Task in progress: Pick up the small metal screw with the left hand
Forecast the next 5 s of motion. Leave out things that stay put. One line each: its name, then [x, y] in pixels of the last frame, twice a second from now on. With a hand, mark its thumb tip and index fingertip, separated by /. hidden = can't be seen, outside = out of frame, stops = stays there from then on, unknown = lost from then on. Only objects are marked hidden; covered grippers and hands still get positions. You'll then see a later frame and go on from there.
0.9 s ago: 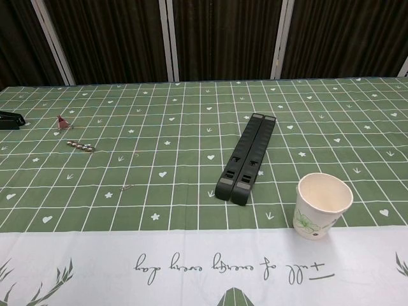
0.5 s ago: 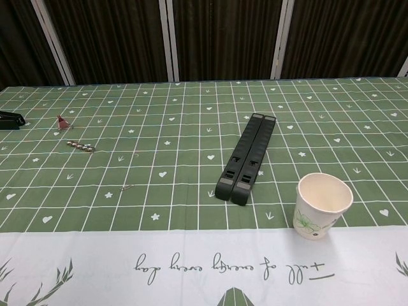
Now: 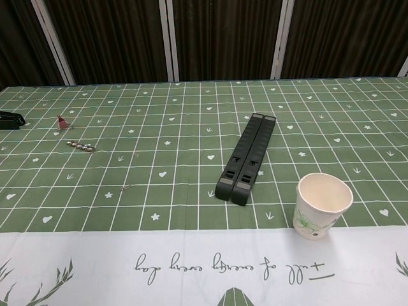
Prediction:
small twisted metal screw: [81, 147] [81, 147] [81, 147] [81, 147] [82, 147] [84, 147] [92, 129] [102, 111] [111, 114] [114, 129] [109, 144]
left robot hand: outside [17, 125]/[24, 116] [46, 138]/[55, 130] [59, 145]/[67, 137] [66, 147]/[70, 141] [70, 147]/[72, 142] [78, 124]/[80, 119] [87, 102]/[90, 97] [96, 102]/[100, 97] [100, 115]/[105, 110] [96, 129]/[101, 126]

